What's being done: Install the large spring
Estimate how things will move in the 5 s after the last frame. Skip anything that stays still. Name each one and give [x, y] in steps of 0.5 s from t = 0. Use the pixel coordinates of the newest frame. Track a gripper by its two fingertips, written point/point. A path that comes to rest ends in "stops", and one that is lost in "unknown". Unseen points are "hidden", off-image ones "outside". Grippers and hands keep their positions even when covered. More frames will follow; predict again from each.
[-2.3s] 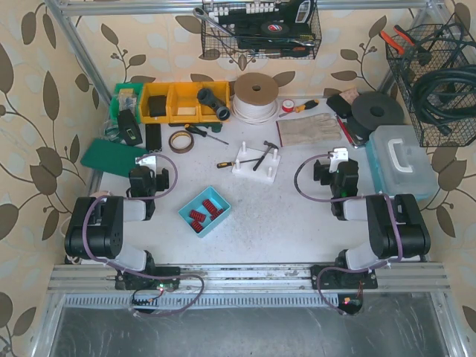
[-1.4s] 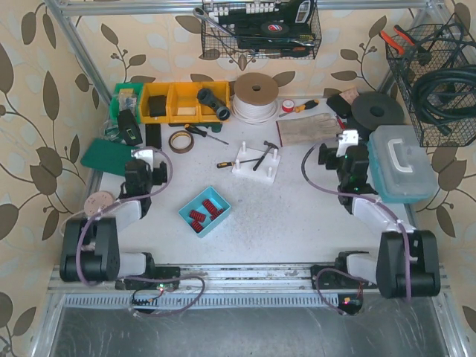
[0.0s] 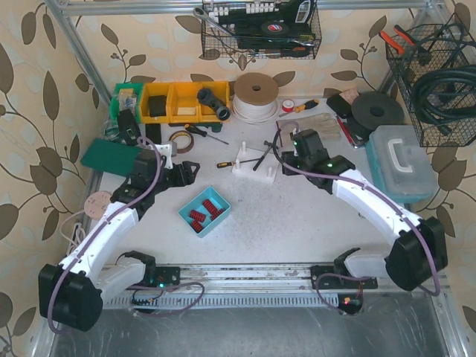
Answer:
small black hammer: [265, 154] [265, 154] [265, 154] [265, 154] [265, 153] [270, 148] [292, 150] [313, 151] [330, 158] [333, 162] [333, 164]
robot's left gripper: [180, 167]/[197, 165] [183, 174]/[205, 176] [177, 173]/[200, 176] [177, 172]/[200, 175] [177, 172]/[200, 175] [178, 173]/[201, 177] stops
robot's right gripper: [282, 159]/[300, 158] [264, 145]/[276, 150] [259, 152]/[269, 157] [259, 157]/[267, 162] [262, 159]/[265, 161] [261, 145]/[263, 147] [276, 139]/[279, 140] [309, 156]/[313, 156] [328, 165]/[332, 164] [328, 167]/[339, 166] [320, 152]/[340, 152]

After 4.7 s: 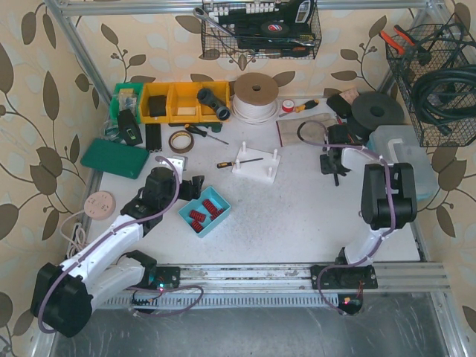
file with black and orange handle: [237, 162] [237, 162] [237, 162] [237, 162] [237, 162] [237, 162] [238, 162] [239, 155] [210, 143] hidden hidden
robot's left gripper: [180, 173]/[203, 177] [182, 175]/[204, 179] [211, 142]/[228, 149] [217, 157]/[223, 168] [220, 159]/[223, 169] [223, 162]/[224, 171] [224, 165]/[225, 169] [224, 160]/[225, 164] [209, 143]/[212, 146] [174, 159]/[178, 160] [165, 169]/[170, 170]
robot's right gripper: [327, 167]/[341, 166] [306, 152]/[330, 152] [284, 167]/[310, 164] [291, 166]/[318, 164] [293, 164]/[320, 163] [293, 164]/[320, 163] [293, 165]/[320, 164] [292, 166]/[319, 165] stops

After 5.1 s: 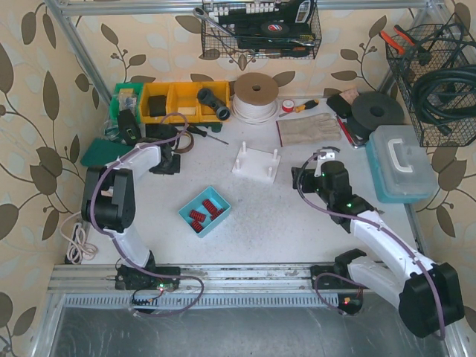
large red spring: [210, 207] [210, 207] [210, 207] [210, 207] [210, 207] [210, 207] [211, 208] [210, 207] [207, 202] hidden [220, 175]
robot's left gripper: [165, 170]/[170, 170] [153, 172]/[173, 172] [151, 168]/[170, 161] [186, 187]/[195, 181] [197, 197]/[203, 192] [203, 206]/[210, 199] [206, 210]/[214, 204] [206, 210]/[213, 205] [202, 199]/[209, 194] [200, 174]/[208, 171] [219, 175]/[227, 179]
robot's right gripper: [293, 169]/[320, 168] [294, 169]/[321, 169] [295, 166]/[321, 167] [281, 173]/[306, 169] [265, 174]/[290, 163] [277, 169]/[304, 161] [278, 169]/[306, 161] [279, 169]/[307, 161] [281, 169]/[309, 162] [282, 170]/[310, 163] [278, 164]/[308, 157]

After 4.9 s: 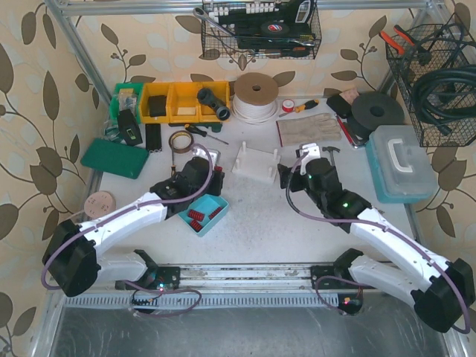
large red spring: [217, 172] [232, 186] [236, 190] [236, 191] [235, 192] [236, 192] hidden hidden hidden hidden [274, 153]
robot's left gripper: [215, 173]/[223, 175] [232, 184]/[237, 191] [240, 188]/[244, 196] [240, 189]/[244, 197] [239, 190]/[243, 198] [231, 179]/[243, 195] [206, 169]/[230, 184] [185, 170]/[212, 176] [181, 169]/[209, 174] stops
robot's right gripper: [279, 166]/[309, 159] [268, 176]/[288, 169] [243, 190]/[256, 183] [237, 191]/[251, 185] [232, 194]/[240, 191] [240, 187]/[246, 184] [275, 159]/[282, 158] [279, 146]/[286, 145] [273, 143]/[279, 142] [272, 147]/[279, 146] [271, 149]/[278, 148]

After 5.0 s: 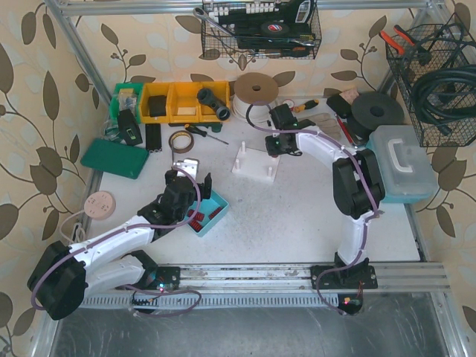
robot's left gripper: [181, 169]/[209, 175] [181, 170]/[208, 175] [185, 173]/[206, 177] [187, 197]/[198, 197] [192, 207]/[203, 201] [190, 213]/[200, 205] [192, 218]/[202, 210] [199, 214]/[206, 209] [198, 214]/[207, 208] [199, 213]/[206, 208] [198, 205]/[206, 200]
robot's right gripper: [271, 149]/[278, 148] [270, 142]/[285, 139] [280, 157]/[308, 153] [278, 171]/[304, 167] stops

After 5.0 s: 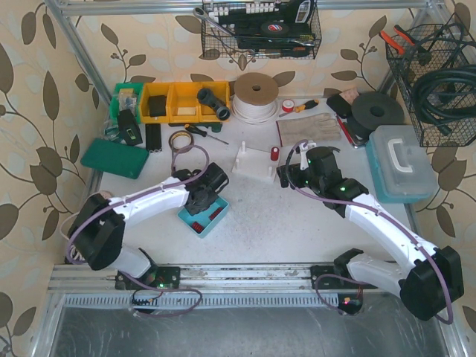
large red spring: hidden hidden [234, 181] [237, 187] [242, 198] [242, 199] [243, 198] [245, 193] hidden hidden hidden
robot's left gripper: [198, 204]/[205, 199] [197, 198]/[205, 194] [219, 177]/[227, 179] [239, 187]/[244, 195] [244, 193]/[247, 202] [243, 193]/[247, 202] [242, 194]/[246, 202] [234, 180]/[245, 195] [201, 168]/[226, 179] [192, 168]/[219, 177] [190, 169]/[218, 178]
robot's right gripper: [278, 169]/[305, 165] [279, 169]/[306, 164] [280, 171]/[307, 165] [267, 179]/[284, 175] [244, 192]/[256, 187] [238, 200]/[249, 195] [237, 199]/[243, 197] [247, 185]/[254, 182] [272, 165]/[280, 162] [270, 165]/[277, 163] [268, 165]/[275, 163]

